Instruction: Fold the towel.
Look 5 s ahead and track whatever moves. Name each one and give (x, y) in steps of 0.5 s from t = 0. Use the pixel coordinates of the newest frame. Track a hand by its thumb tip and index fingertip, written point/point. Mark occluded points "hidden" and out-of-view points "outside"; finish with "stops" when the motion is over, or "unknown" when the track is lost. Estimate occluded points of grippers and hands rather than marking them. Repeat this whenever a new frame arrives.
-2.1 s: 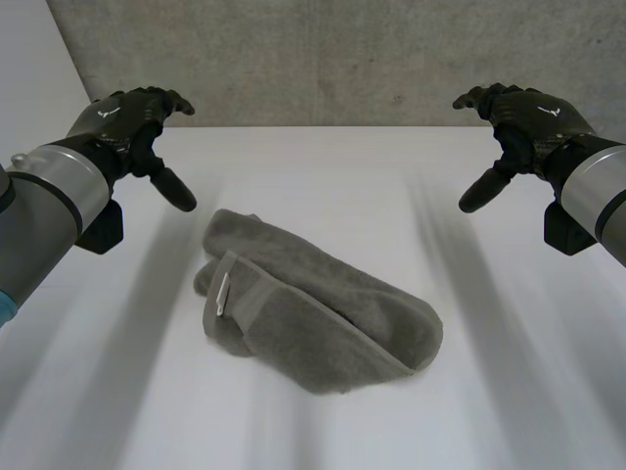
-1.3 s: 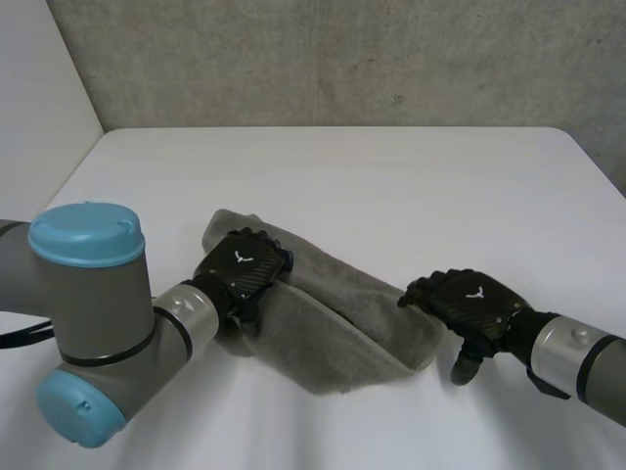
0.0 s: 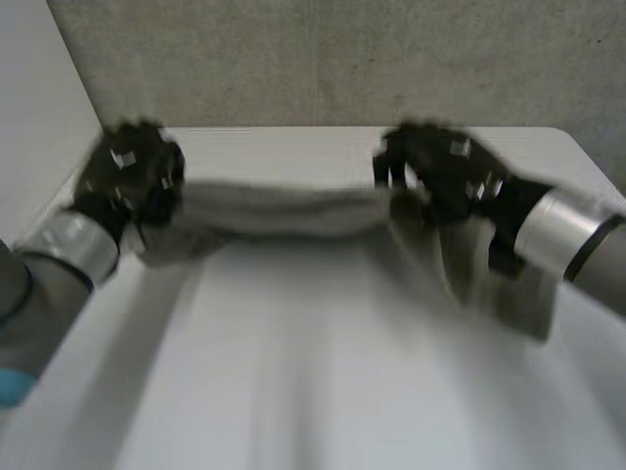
grey towel: (350, 235) (352, 255) (353, 272) (350, 280) stops
left hand: (166, 215)/(178, 191) (153, 234)/(164, 211) (141, 250)/(153, 227) (141, 255)/(152, 234) (144, 263)/(156, 244) (146, 265)/(158, 246) (148, 266)/(160, 246) (153, 267)/(165, 247) (156, 270)/(168, 250) stops
right hand: (423, 211)/(380, 186) (421, 273)/(396, 239) (428, 325)/(412, 283) (462, 349)/(432, 298) (486, 388)/(442, 340) (481, 373)/(452, 340) (489, 362)/(462, 341) (519, 372)/(469, 335) (520, 381)/(468, 343) (510, 390)/(467, 354) (497, 366)/(467, 341)

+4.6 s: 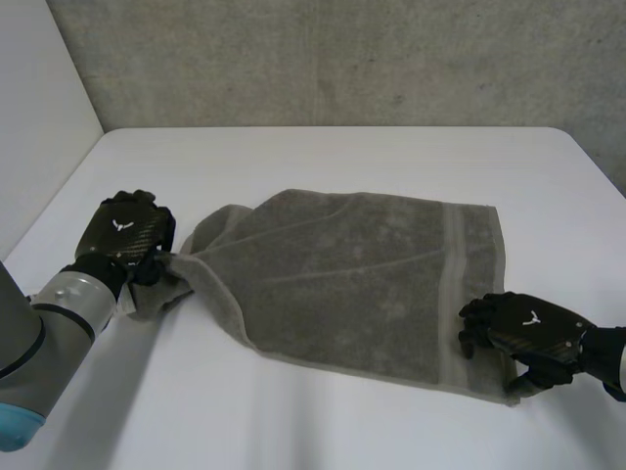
grey towel: (347, 282) (349, 285) (350, 287) (350, 287) (353, 283) (347, 275) (340, 273) (340, 273) (338, 260) (341, 264) (336, 263)
left hand: (156, 270)/(168, 251) (158, 271)/(169, 251) (159, 271)/(171, 252) (164, 270)/(177, 250) (170, 241)/(182, 222) (166, 201)/(175, 183) (154, 206)/(161, 189) (153, 204)/(161, 188) (158, 220)/(168, 201) (168, 237)/(179, 217) (165, 241)/(176, 222)
right hand: (509, 391)/(467, 355) (496, 362)/(468, 339) (488, 333)/(471, 315) (516, 311)/(485, 249) (483, 352)/(448, 286) (439, 358)/(407, 290) (396, 378)/(368, 306) (367, 359)/(346, 314) (431, 284)/(409, 263) (446, 304)/(429, 278) (445, 316)/(430, 289)

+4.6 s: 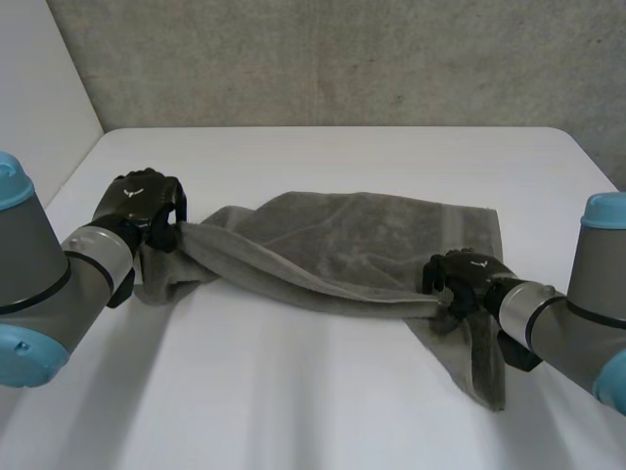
grey towel: (342, 267) (333, 261) (324, 255) (315, 249) (316, 248) (316, 247) (317, 246) (311, 49) (312, 194) (310, 236) (310, 236)
left hand: (171, 241)/(182, 221) (163, 241)/(173, 222) (155, 242)/(165, 223) (147, 242)/(156, 223) (144, 249)/(154, 230) (142, 255)/(152, 237) (143, 258)/(154, 240) outside (159, 245)/(171, 221) (163, 300)/(180, 274) (139, 305)/(155, 280)
right hand: (442, 321)/(427, 292) (446, 313)/(432, 288) (450, 305)/(436, 284) (454, 298)/(440, 280) (470, 293)/(452, 274) (486, 289)/(465, 267) (491, 274)/(466, 249) outside (483, 258)/(468, 240) (489, 261)/(475, 244) (499, 262)/(486, 246)

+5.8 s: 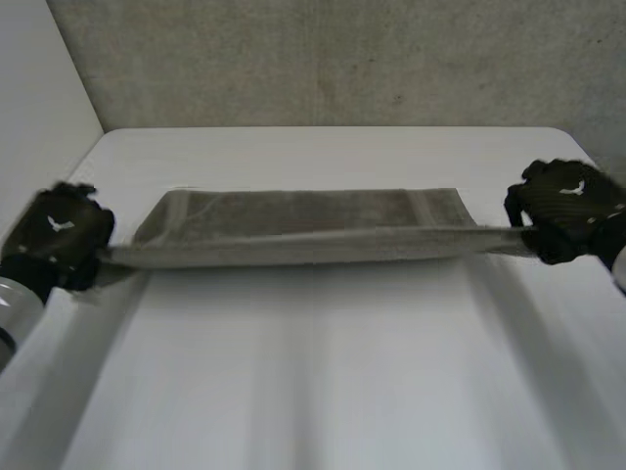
grey towel: (311, 229) (317, 260) (317, 267) (312, 270) (311, 271) (311, 271) (354, 276) (396, 280) (328, 290) (327, 288) (323, 286)
left hand: (92, 274)/(105, 250) (102, 250)/(114, 226) (134, 235)/(152, 213) (139, 239)/(157, 214) (142, 255)/(157, 224) (146, 272)/(158, 235) (147, 275)/(159, 235) (148, 278)/(159, 235) (161, 279)/(175, 232) (229, 286)/(249, 225) (270, 300)/(288, 246)
right hand: (528, 241)/(515, 223) (529, 222)/(515, 204) (498, 221)/(478, 200) (490, 234)/(468, 202) (490, 274)/(467, 233) (491, 320)/(465, 270) (512, 253)/(489, 217) (533, 186)/(514, 164) (273, 292)/(243, 258) (380, 296)/(332, 215) (430, 346)/(390, 270)

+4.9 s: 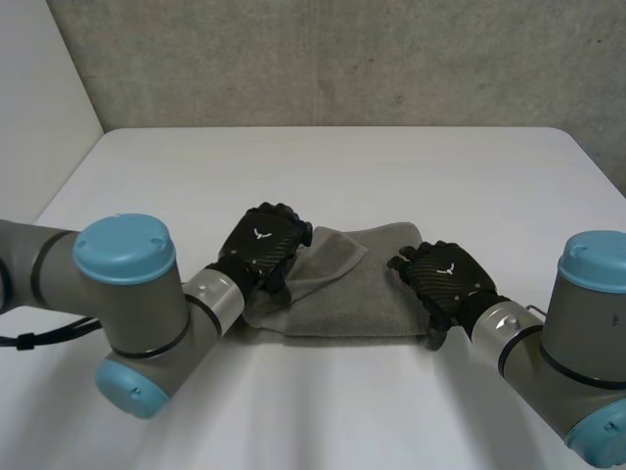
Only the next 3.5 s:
grey towel: (326, 287) (313, 285) (314, 288) (377, 299) (347, 312) (339, 314) (338, 315) (335, 318)
left hand: (285, 300)/(307, 244) (209, 304)/(209, 254) (203, 310)/(210, 258) (197, 298)/(204, 213) (217, 274)/(223, 184) (262, 271)/(271, 180) (302, 338)/(318, 255) (287, 346)/(296, 262)
right hand: (431, 346)/(390, 265) (424, 349)/(389, 291) (422, 323)/(402, 296) (496, 289)/(476, 264) (377, 306)/(340, 251) (383, 328)/(340, 238) (396, 339)/(366, 257) (384, 346)/(357, 264)

